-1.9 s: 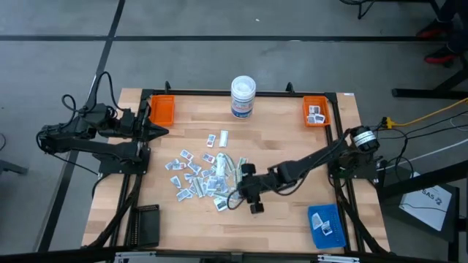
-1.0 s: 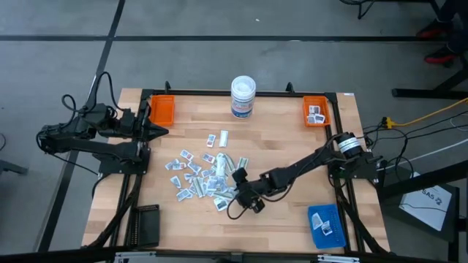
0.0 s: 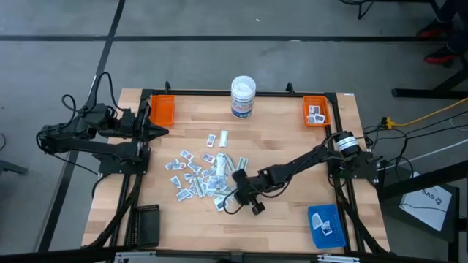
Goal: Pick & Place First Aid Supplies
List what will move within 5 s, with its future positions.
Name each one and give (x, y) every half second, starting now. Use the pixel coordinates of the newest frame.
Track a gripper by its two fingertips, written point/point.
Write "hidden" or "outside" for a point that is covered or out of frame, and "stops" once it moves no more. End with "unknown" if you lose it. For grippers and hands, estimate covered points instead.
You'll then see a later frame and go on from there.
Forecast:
small white antiseptic packet: (235, 197) (239, 205) (239, 204) (242, 195) (247, 167) (258, 124) (280, 104) (299, 91) hidden hidden hidden
robot's right gripper: (237, 200)/(236, 199) (242, 210)/(242, 210) (241, 208)/(241, 208) (248, 198)/(248, 198) (250, 168)/(250, 168) (259, 127)/(259, 127) (279, 107)/(279, 107) (302, 97)/(302, 97) (312, 103)/(312, 103) (315, 109)/(315, 109) (314, 111)/(316, 109)

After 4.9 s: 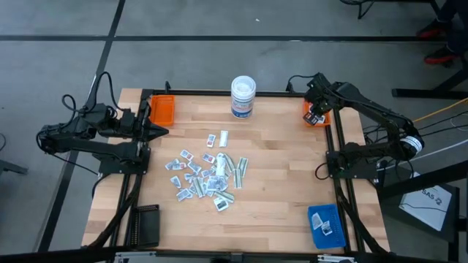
robot's right gripper: (314, 110)/(316, 109) (312, 112)/(316, 107) (298, 120)/(301, 114) (277, 134)/(279, 127) (266, 149)/(267, 141) (250, 172)/(250, 164) (237, 194)/(236, 185) (224, 208)/(221, 200) (219, 214)/(217, 206) (220, 213)/(218, 206) (220, 206)/(218, 201)

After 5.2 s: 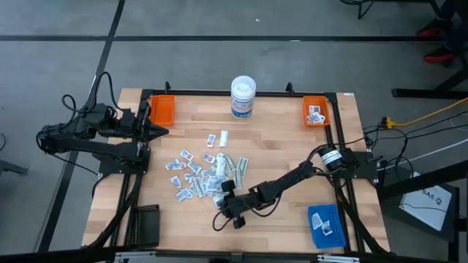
small white antiseptic packet: (219, 202) (219, 200) (217, 195) (214, 188) (211, 180) (215, 160) (228, 138) (254, 120) (277, 113) hidden hidden
robot's right gripper: (219, 205)/(218, 203) (218, 206)/(218, 206) (215, 206)/(215, 206) (212, 197)/(212, 197) (209, 181)/(209, 181) (216, 161)/(216, 161) (227, 139)/(227, 139) (254, 120)/(254, 120) (280, 113)/(280, 113) (302, 104)/(302, 104) (318, 102)/(318, 102)

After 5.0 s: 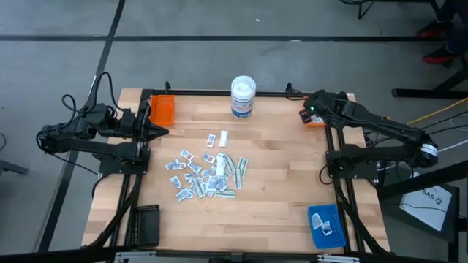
robot's right gripper: (318, 102)/(318, 102) (319, 103)/(319, 103) (317, 105)/(321, 103) (307, 109)/(313, 107) (287, 112)/(292, 108) (264, 127)/(268, 121) (246, 150)/(247, 142) (237, 173)/(235, 165) (223, 189)/(219, 182) (216, 186)/(212, 180) (216, 180)/(214, 176)

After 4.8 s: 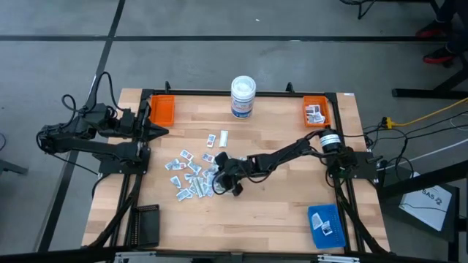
blue and white wipe packet: (213, 185) (213, 188) (213, 191) (215, 191) (219, 185) (238, 193) (271, 218) (313, 237) hidden hidden (323, 220)
robot's right gripper: (216, 180)/(213, 174) (215, 179)/(215, 179) (215, 188)/(215, 188) (217, 196)/(217, 196) (223, 185)/(223, 185) (242, 194)/(242, 194) (276, 217)/(276, 217) (318, 237)/(318, 237) (336, 228)/(336, 228) (334, 223)/(335, 221) (318, 224)/(320, 217)

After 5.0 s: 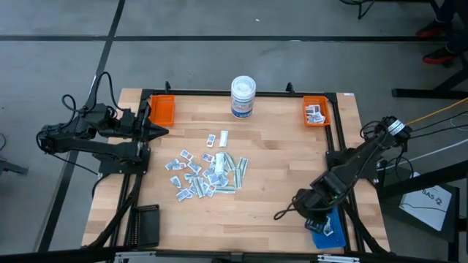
robot's right gripper: (318, 224)/(320, 217) (295, 223)/(294, 216) (264, 198)/(262, 191) (237, 191)/(235, 185) (224, 186)/(222, 180) (224, 188)/(221, 182) (222, 185)/(220, 181) (220, 183)/(220, 183) (216, 182)/(216, 182) (221, 195)/(221, 194) (246, 202)/(246, 202)

